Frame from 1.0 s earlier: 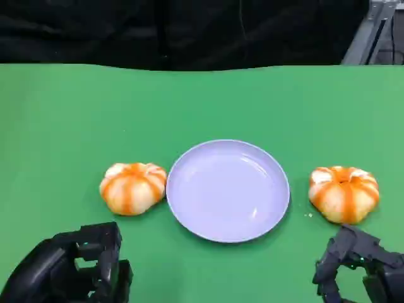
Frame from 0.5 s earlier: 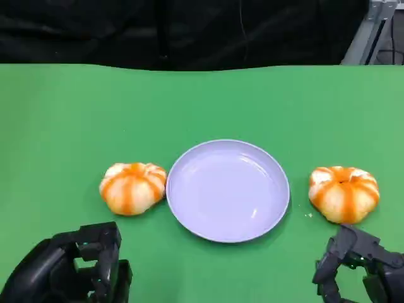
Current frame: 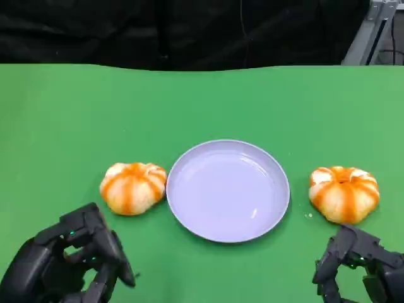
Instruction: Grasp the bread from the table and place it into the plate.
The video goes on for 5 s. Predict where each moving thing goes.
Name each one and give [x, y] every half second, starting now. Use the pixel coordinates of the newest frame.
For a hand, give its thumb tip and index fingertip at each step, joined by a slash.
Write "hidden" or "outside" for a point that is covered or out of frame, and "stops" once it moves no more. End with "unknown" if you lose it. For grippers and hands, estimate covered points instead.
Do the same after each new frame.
orange-striped bread roll: [133, 188] [133, 188] [133, 188] [133, 188] [133, 188] [133, 188] [134, 188] [135, 188] [138, 182] [175, 154] [214, 168]
left robot hand: [112, 265]/[133, 285] [139, 293]/[146, 211] [137, 265]/[149, 179] [141, 240]/[150, 167] [144, 220]/[150, 159] [142, 219]/[148, 167] [142, 218]/[150, 168] [141, 212]/[151, 173] [143, 200]/[149, 170] [172, 171]/[183, 142] [208, 186]/[225, 156]
right robot hand: [322, 282]/[316, 281] [320, 278]/[313, 276] [318, 275]/[310, 273] stops

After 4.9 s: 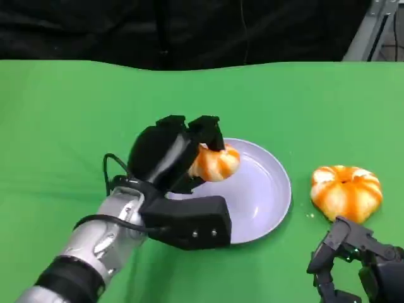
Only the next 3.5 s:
orange-striped bread roll: [210, 162] [231, 194] [231, 199] stops
left robot hand: [205, 180]/[220, 150] [224, 210]/[245, 184] [220, 223]/[245, 177] [213, 224]/[242, 162] [198, 207]/[207, 154] [133, 225]/[145, 245] [113, 258]/[102, 290] [110, 259]/[91, 293]

